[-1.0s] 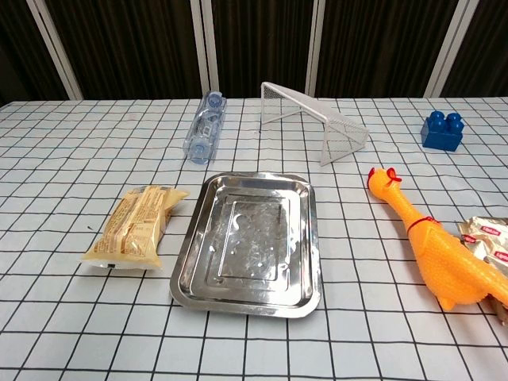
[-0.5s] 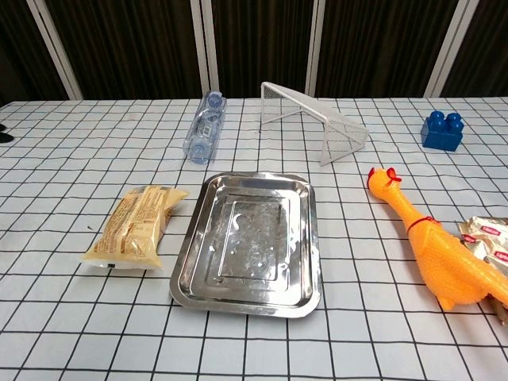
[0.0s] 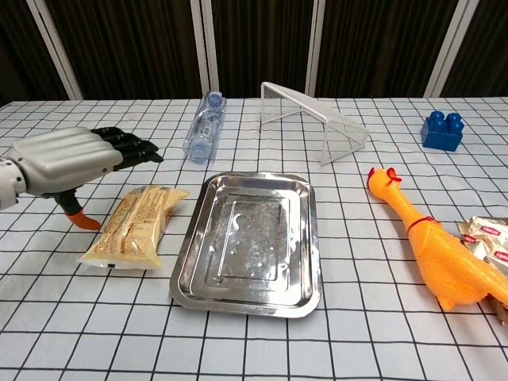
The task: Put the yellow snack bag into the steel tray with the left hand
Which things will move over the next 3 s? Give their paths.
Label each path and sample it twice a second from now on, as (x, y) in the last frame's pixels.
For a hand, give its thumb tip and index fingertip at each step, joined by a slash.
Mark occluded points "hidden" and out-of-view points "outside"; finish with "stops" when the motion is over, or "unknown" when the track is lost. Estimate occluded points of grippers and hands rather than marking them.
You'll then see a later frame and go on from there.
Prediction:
yellow snack bag: (136, 226) (137, 227) (134, 231) (144, 182) (241, 210) (266, 220) (268, 220)
left robot hand: (99, 227)/(163, 160) (111, 233)/(185, 172) (113, 237)/(167, 198) (116, 187)/(177, 141) (219, 216)/(271, 167) (215, 221)/(279, 145) (176, 206)/(240, 113)

